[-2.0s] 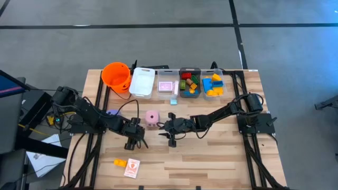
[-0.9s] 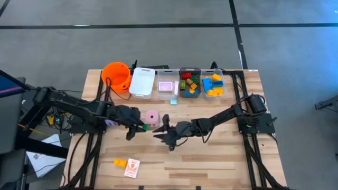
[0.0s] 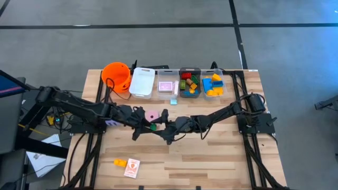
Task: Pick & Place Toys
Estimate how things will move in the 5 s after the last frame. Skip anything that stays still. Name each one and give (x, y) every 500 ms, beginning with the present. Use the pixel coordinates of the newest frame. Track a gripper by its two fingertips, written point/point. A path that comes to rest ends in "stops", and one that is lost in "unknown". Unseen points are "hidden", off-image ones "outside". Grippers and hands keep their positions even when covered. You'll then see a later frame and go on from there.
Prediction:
small green block: (153, 127) (153, 129) (154, 126) (168, 99) hidden hidden (188, 88) stops
robot's left gripper: (153, 127)/(153, 131) (153, 128)/(153, 132) (152, 128)/(152, 135) (151, 106)/(153, 116) (149, 97)/(153, 106) (149, 93)/(153, 102) (151, 120)/(150, 130) (151, 106)/(152, 114) (151, 101)/(153, 109) (150, 99)/(152, 106) (150, 99)/(152, 106)
robot's right gripper: (152, 132)/(150, 123) (152, 133)/(151, 126) (154, 127)/(153, 124) (165, 101)/(166, 99) (183, 80)/(187, 76) (173, 107)/(179, 98) (171, 131)/(174, 119) (175, 116)/(179, 106) (174, 110)/(176, 103) (175, 103)/(175, 102) (169, 106)/(169, 106)

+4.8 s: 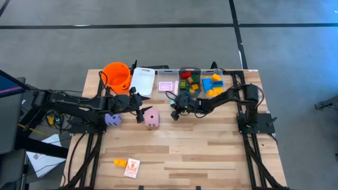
light blue block: (174, 102) hidden hidden hidden hidden hidden (172, 120) (173, 120) hidden hidden (173, 120)
robot's right gripper: (172, 103)/(172, 103) (169, 111)/(169, 111) (172, 101)/(172, 101) (176, 100)/(176, 100) (174, 102)/(174, 102) (171, 117)/(171, 117) (175, 119)/(175, 119) (175, 125)/(175, 125) (175, 128)/(174, 120) (174, 125)/(173, 114) (172, 125)/(170, 114)

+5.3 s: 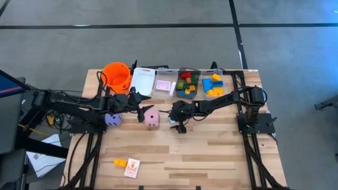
light blue block: (173, 120) (173, 120) (173, 119) (173, 118) (173, 117) hidden hidden hidden (184, 82) stops
robot's left gripper: (151, 98)/(154, 105) (151, 98)/(154, 105) (151, 98)/(154, 105) (151, 98)/(154, 105) (151, 98)/(154, 105) (151, 98)/(154, 105) (151, 98)/(154, 105) (152, 97)/(154, 104) (150, 120)/(149, 128) (132, 136)/(129, 147) (121, 155)/(118, 167)
robot's right gripper: (170, 127)/(168, 117) (170, 125)/(169, 114) (168, 127)/(166, 118) (168, 126)/(167, 119) (167, 124)/(167, 120) (173, 111)/(174, 107) (185, 82)/(188, 79) (178, 85)/(187, 78) (166, 136)/(167, 123) (154, 147)/(154, 134) (150, 148)/(149, 135)

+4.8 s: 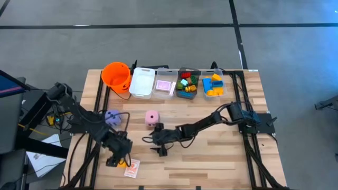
large yellow block: (120, 163) hidden hidden (136, 127) (137, 124) (144, 118) (149, 112) (152, 112) stops
robot's left gripper: (125, 148)/(121, 160) (123, 161)/(119, 173) (120, 158)/(117, 167) (133, 141)/(133, 146) (138, 117)/(138, 123) (149, 117)/(149, 122) (153, 110)/(154, 115) (156, 113)/(157, 118) (156, 111)/(157, 115) stops
robot's right gripper: (151, 148)/(150, 136) (151, 147)/(150, 134) (151, 147)/(150, 135) (150, 145)/(150, 132) (151, 126)/(154, 113) (150, 120)/(155, 107) (151, 119)/(155, 107) (151, 117)/(156, 105) (151, 117)/(156, 105) (151, 117)/(156, 105) (152, 121)/(156, 109)

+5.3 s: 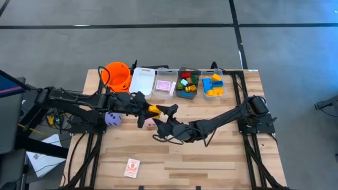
large yellow block: (155, 111) (155, 112) (155, 112) (156, 111) (159, 109) (184, 92) (207, 78) hidden hidden (214, 89) (214, 89)
robot's left gripper: (158, 110)/(158, 114) (158, 111)/(158, 115) (158, 111)/(158, 115) (158, 110)/(158, 115) (146, 100)/(147, 110) (139, 98)/(140, 106) (144, 101)/(147, 109) (146, 103)/(148, 111) (146, 103)/(147, 111) (141, 119)/(142, 127) (128, 158)/(127, 165)
robot's right gripper: (153, 117)/(157, 106) (153, 116)/(157, 104) (153, 116)/(157, 106) (153, 117)/(157, 107) (155, 114)/(160, 104) (179, 97)/(185, 88) (206, 80)/(217, 76) (206, 83)/(218, 78) (185, 99)/(193, 91) (166, 135)/(169, 122) (157, 141)/(159, 128)

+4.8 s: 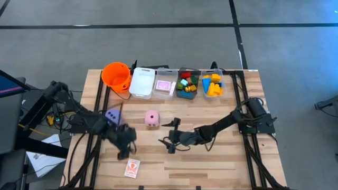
red and white card box: (132, 168) (132, 168) hidden (144, 155) (146, 144) hidden hidden hidden (145, 139) (144, 142) (144, 144)
robot's left gripper: (134, 140)/(134, 149) (127, 168)/(127, 169) (131, 171)/(131, 171) (137, 165)/(137, 165) (147, 141)/(147, 141) (150, 138)/(150, 138) (156, 135)/(156, 135) (144, 139)/(144, 139) (140, 143)/(140, 143) (140, 145)/(140, 145) (137, 152)/(137, 152)
robot's right gripper: (159, 139)/(162, 126) (158, 138)/(158, 125) (159, 134)/(160, 121) (159, 134)/(160, 122) (156, 139)/(158, 126) (156, 145)/(157, 131) (161, 142)/(163, 129) (156, 149)/(157, 136) stops

